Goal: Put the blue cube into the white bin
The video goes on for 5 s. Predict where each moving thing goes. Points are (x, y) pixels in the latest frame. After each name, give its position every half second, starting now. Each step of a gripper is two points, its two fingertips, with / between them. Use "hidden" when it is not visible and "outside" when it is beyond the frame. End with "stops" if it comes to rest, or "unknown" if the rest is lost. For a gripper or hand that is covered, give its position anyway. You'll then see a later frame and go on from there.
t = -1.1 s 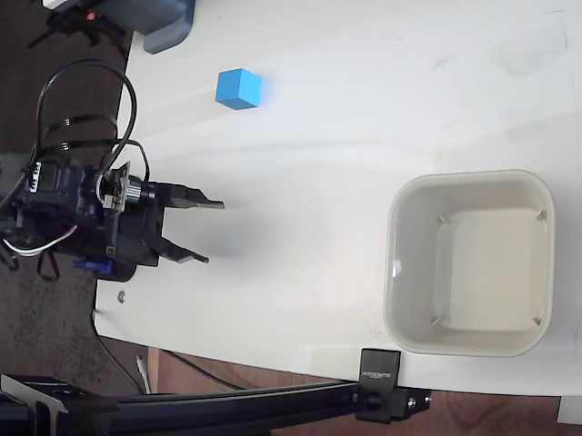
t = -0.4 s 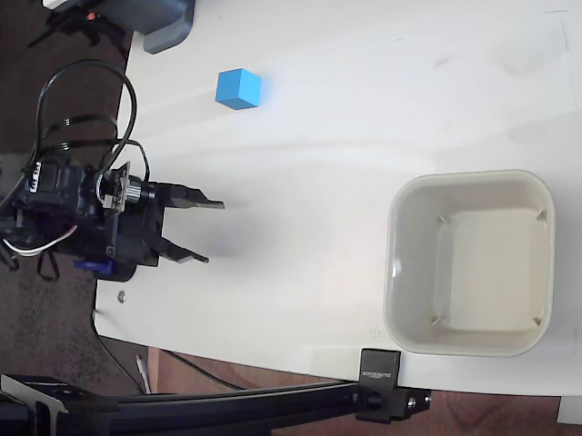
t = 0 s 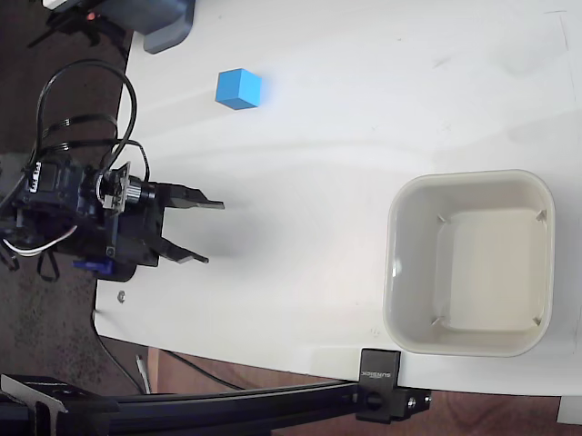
black robot gripper: (224, 205)/(208, 261) (223, 172)/(206, 227) (232, 75)/(214, 130) (230, 41)/(213, 91) (225, 40)/(210, 88) (234, 53)/(219, 101) (241, 58)/(226, 106) (243, 60)/(229, 108) (244, 63)/(232, 106) (244, 68)/(235, 105) (239, 69)/(230, 108)

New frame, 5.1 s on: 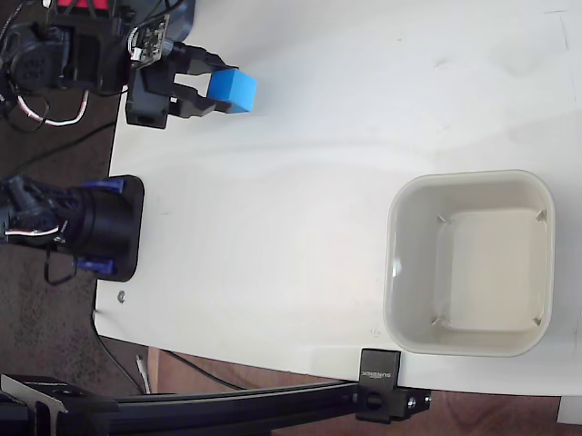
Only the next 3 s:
blue cube: (232, 91) (279, 160) (370, 222) (445, 255) (469, 253) (481, 243) (491, 235)
black robot gripper: (238, 69)/(229, 108) (287, 134)/(277, 183) (379, 192)/(372, 251) (456, 225)/(450, 286) (392, 220)/(383, 280) (295, 207)/(282, 266) (217, 197)/(200, 255)

